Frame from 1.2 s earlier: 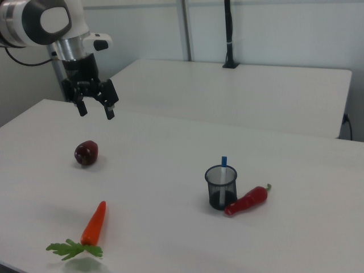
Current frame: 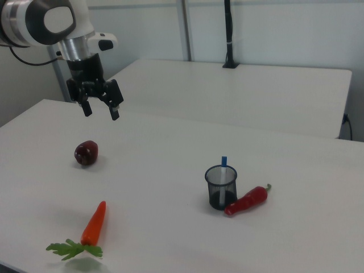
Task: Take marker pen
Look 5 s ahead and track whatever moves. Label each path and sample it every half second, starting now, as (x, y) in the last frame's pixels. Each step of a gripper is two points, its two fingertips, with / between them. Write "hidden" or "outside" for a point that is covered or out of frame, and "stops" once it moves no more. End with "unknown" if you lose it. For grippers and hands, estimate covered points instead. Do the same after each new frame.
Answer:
blue and white marker pen: (223, 182) (223, 182) (223, 182) (223, 182) (223, 182) (223, 182) (223, 179) (224, 173) (224, 160) (216, 134) (177, 130)
black robot gripper: (88, 115)/(115, 119) (119, 122)/(147, 126) (150, 129)/(179, 133) (183, 140)/(209, 145) (208, 152)/(230, 155) (215, 159)/(229, 162) (220, 160)/(229, 162) (222, 154)/(229, 156) (223, 140)/(228, 142) (214, 113)/(220, 115) (178, 111)/(184, 113)

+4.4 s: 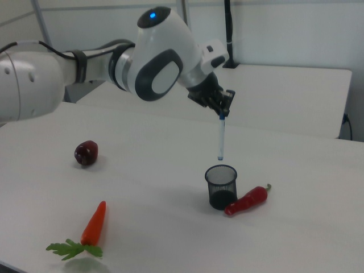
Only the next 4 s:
blue and white marker pen: (222, 135) (183, 131) (149, 138) (128, 155) (128, 169) (127, 180) (116, 177) (105, 175) (105, 175)
black robot gripper: (220, 114)/(226, 115) (184, 112)/(190, 114) (152, 120)/(157, 122) (132, 137)/(138, 139) (128, 148)/(137, 150) (123, 154)/(135, 158) (113, 138)/(132, 141) (104, 121)/(128, 125) (99, 111)/(126, 115)

